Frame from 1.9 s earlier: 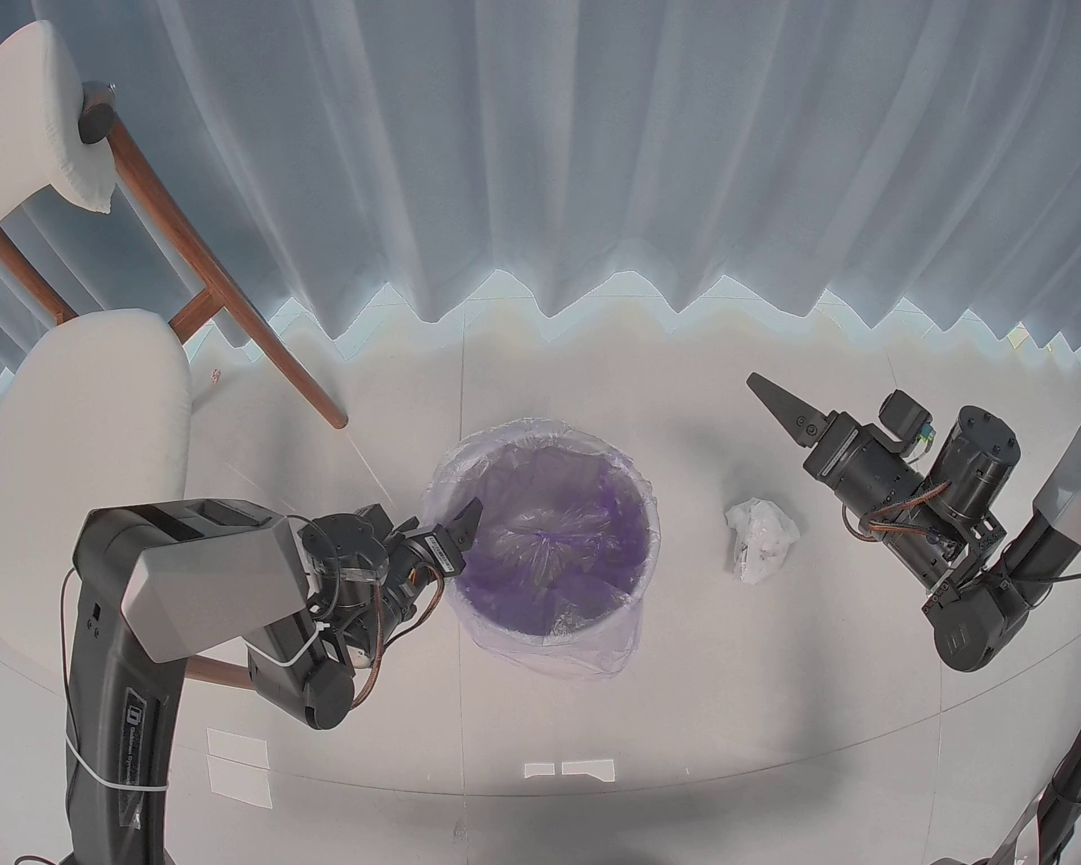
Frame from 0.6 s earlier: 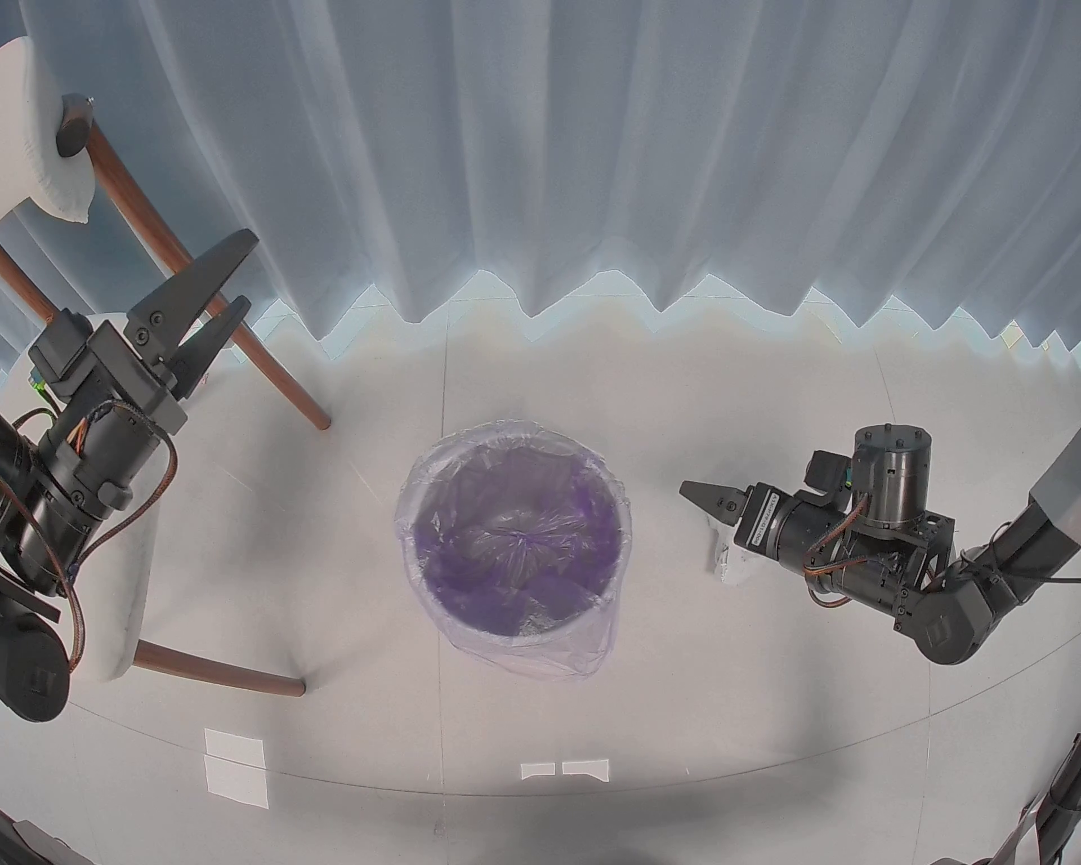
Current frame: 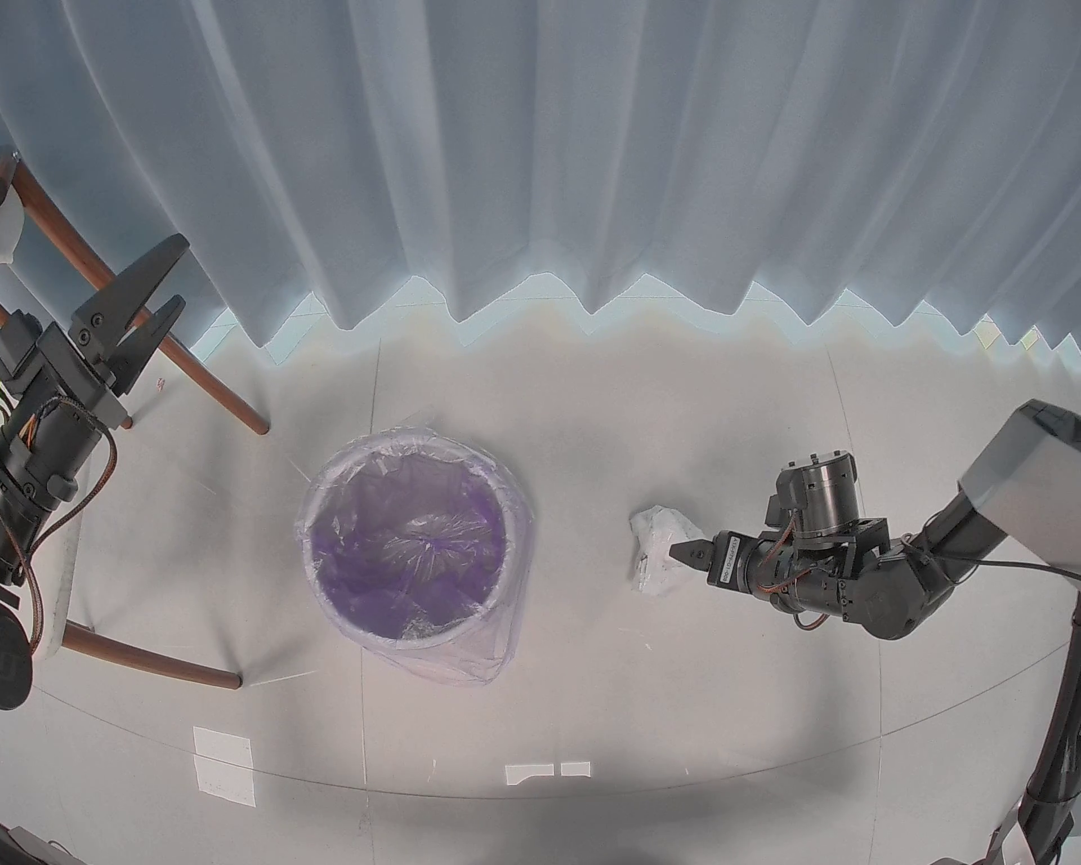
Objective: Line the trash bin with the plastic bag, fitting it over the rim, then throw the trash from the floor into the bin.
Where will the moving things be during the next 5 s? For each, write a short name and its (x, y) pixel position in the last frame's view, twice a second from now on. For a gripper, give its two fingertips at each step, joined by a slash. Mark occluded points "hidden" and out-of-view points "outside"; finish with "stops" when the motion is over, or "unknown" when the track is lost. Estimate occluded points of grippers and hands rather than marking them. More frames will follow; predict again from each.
crumpled white paper: (665, 549) (662, 594) (637, 596) (601, 572) (596, 565) (590, 579) (599, 573) (638, 542) (683, 508) (668, 503) (641, 500)
robot's left gripper: (176, 299)/(176, 245) (159, 305)/(158, 252) (166, 301)/(162, 249) (167, 303)/(163, 252) (173, 319)/(169, 269) (177, 322)/(173, 273) (178, 323)/(174, 274) (181, 328)/(176, 279) (197, 342)/(195, 291) (243, 360)/(268, 310) (328, 398)/(375, 352)
robot's right gripper: (676, 554)/(744, 570) (670, 561)/(733, 576) (643, 579)/(706, 590) (624, 564)/(686, 576) (598, 544)/(658, 558) (584, 546)/(639, 558) (613, 545)/(620, 547) (634, 516)/(641, 520) (701, 456)/(708, 462) (704, 460)/(711, 466) (672, 428)/(679, 433)

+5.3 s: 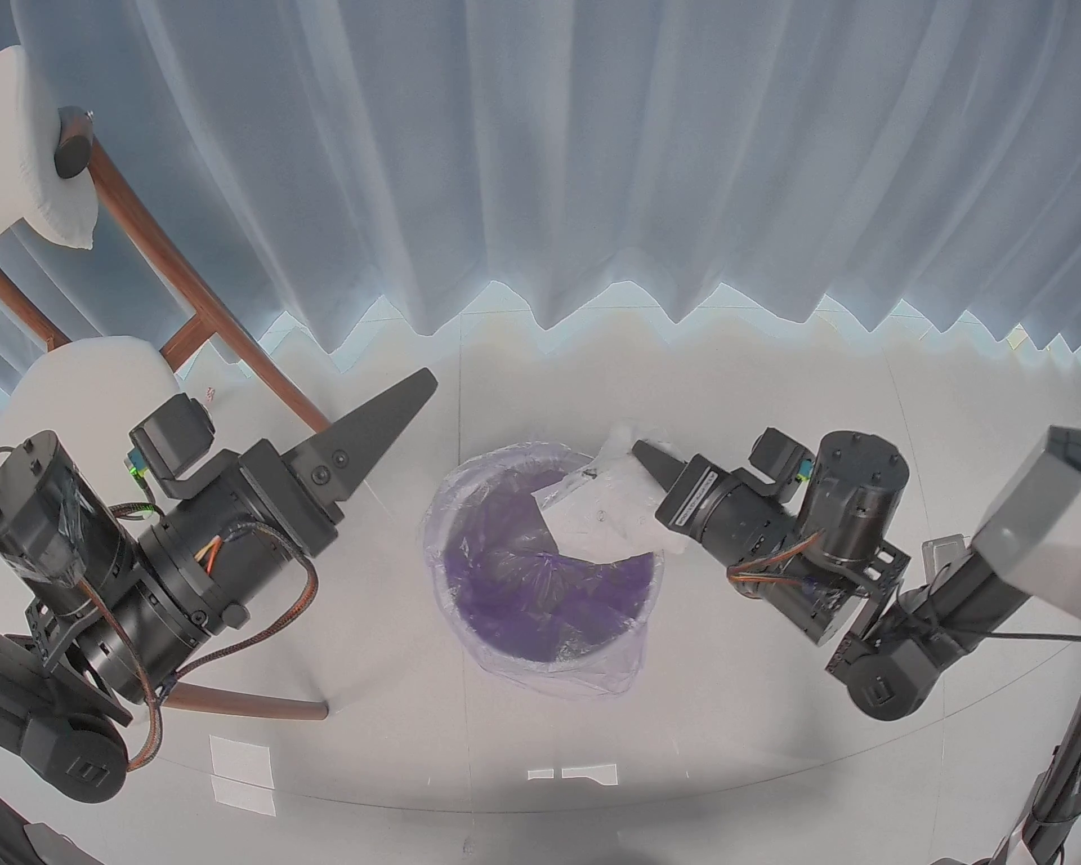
crumpled white paper: (608, 502) (580, 530) (569, 542) (562, 553) (557, 569) stops
robot's left gripper: (364, 413)/(426, 381) (390, 424)/(467, 413) (391, 426)/(466, 419) (396, 435)/(472, 430) (397, 439)/(473, 435) (366, 408)/(452, 417) (158, 325)/(211, 311) (18, 546)/(55, 567) (63, 721)/(139, 767) (30, 720)/(99, 744) (49, 727)/(124, 765)
robot's right gripper: (642, 453)/(649, 457) (608, 500)/(615, 502) (598, 510)/(605, 512) (570, 509)/(612, 521) (550, 508)/(611, 527) (584, 433)/(644, 462) (675, 340)/(742, 376) (765, 286)/(830, 324) (863, 265)/(925, 300) (990, 417)/(1044, 426) (1023, 651)/(1076, 622)

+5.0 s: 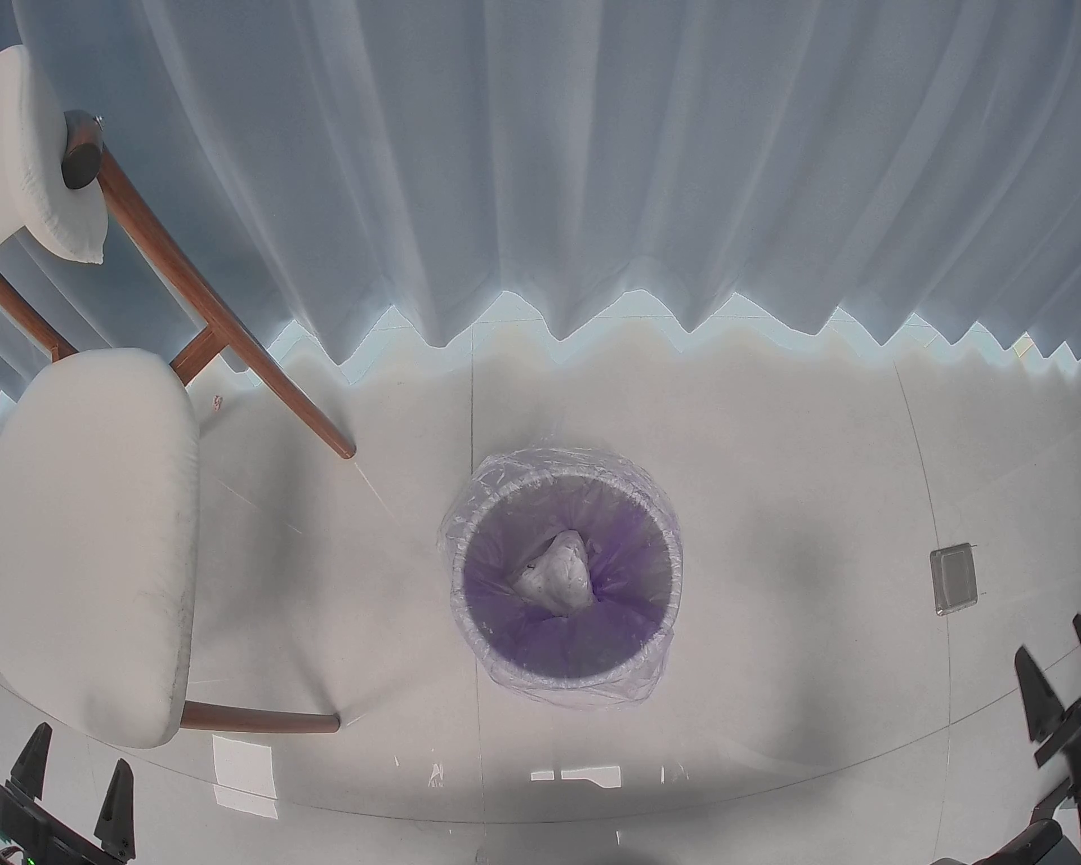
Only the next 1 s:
robot's right gripper: (1023, 651)/(1076, 622) (1017, 722)/(1076, 686) (1025, 717)/(1080, 685)

